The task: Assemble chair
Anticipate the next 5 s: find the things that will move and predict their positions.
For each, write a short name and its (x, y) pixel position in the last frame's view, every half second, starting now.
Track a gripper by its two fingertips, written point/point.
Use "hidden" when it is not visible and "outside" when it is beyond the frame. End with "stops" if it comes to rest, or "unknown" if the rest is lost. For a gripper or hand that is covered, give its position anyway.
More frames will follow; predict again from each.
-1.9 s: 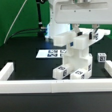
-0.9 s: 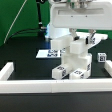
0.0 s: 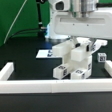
white chair backrest: (79, 47) (77, 48) (75, 49) (78, 48) (78, 48) (78, 48) (78, 48) (78, 48) (76, 48) stops
white chair seat with legs: (75, 64) (73, 64) (71, 63) (73, 60) (73, 60) (73, 60) (73, 60) (73, 60) (72, 63) (71, 64) (70, 62)
gripper: (79, 49)/(88, 50) (77, 50)/(87, 51) (73, 50)/(92, 52) (73, 50)/(92, 52) (73, 50)/(92, 52) (73, 50)/(92, 52) (71, 34)/(90, 35) (68, 40)/(86, 41) (66, 43)/(84, 45) (62, 48)/(81, 51) (67, 49)/(86, 52)

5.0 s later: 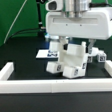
white chair backrest: (75, 48) (77, 48) (78, 48) (78, 48) (79, 48) (78, 49) (76, 49) (74, 50) (73, 50) stops
white chair seat with legs: (70, 62) (71, 61) (71, 61) (70, 61) (70, 61) (70, 61) (68, 64) (66, 65) (65, 66) stops
gripper: (67, 49)/(86, 52) (67, 42)/(87, 43) (65, 41)/(84, 42) (65, 41)/(83, 43) (65, 40)/(83, 42) (64, 35)/(82, 37) (61, 44)/(79, 47) (58, 47)/(75, 50) (58, 47)/(75, 49) (61, 29)/(80, 30) (79, 15)/(101, 15)

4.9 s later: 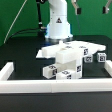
white tagged cube nut: (102, 57) (102, 57) (102, 57) (102, 57) (102, 57) (102, 57) (102, 57) (102, 57) (103, 58) (104, 58) (106, 49)
gripper: (81, 14)/(102, 13) (81, 16)/(102, 15) (100, 20)/outside (100, 25)/outside (94, 41)/(111, 41) (97, 42)/outside (98, 51)/outside (98, 55)/outside (101, 56)/(110, 57) (102, 56)/(109, 57) (105, 43)/outside

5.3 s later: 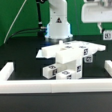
white tagged cube nut: (108, 35) (97, 26) (87, 30) (81, 33) (78, 36) (76, 39) (76, 41) (76, 41) (75, 42) stops
gripper: (104, 28)/outside (99, 20)/(107, 20) (78, 30)/(87, 29) (78, 30)/(87, 29) (73, 34)/(82, 34) (72, 37)/(81, 37) (72, 39)/(81, 39) (72, 40)/(80, 40) (68, 39)/(84, 40) (66, 39)/(86, 40) (66, 39)/(87, 39)

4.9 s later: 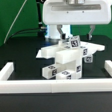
white chair seat with legs: (65, 66) (64, 66) (64, 66) (64, 66) (64, 67) (65, 67) (65, 67) (65, 67) (65, 67) (62, 67) (62, 67)
gripper: (66, 39)/(86, 39) (64, 42)/(85, 43) (70, 42)/(79, 43) (71, 43)/(79, 44) (72, 44)/(77, 45) (69, 43)/(81, 45) (67, 42)/(87, 42) (66, 41)/(87, 40) (64, 44)/(84, 41) (64, 44)/(79, 43) (67, 44)/(76, 43)

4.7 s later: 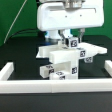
white chair seat with legs: (61, 67) (62, 67) (62, 68) (62, 68) (62, 68) (63, 68) (63, 68) (63, 68) (63, 68) stops
white tagged cube nut: (73, 43) (73, 43) (72, 43) (73, 44) (73, 44) (74, 44) (74, 44) (75, 43) (74, 44) (74, 45) (75, 44)
gripper: (66, 44)/(77, 43) (67, 44)/(77, 44) (69, 44)/(77, 45) (71, 44)/(76, 45) (67, 44)/(86, 45) (65, 45)/(86, 44) (65, 46)/(84, 45) (70, 45)/(79, 45) (70, 46)/(78, 46) (71, 46)/(78, 46) (67, 45)/(86, 46)

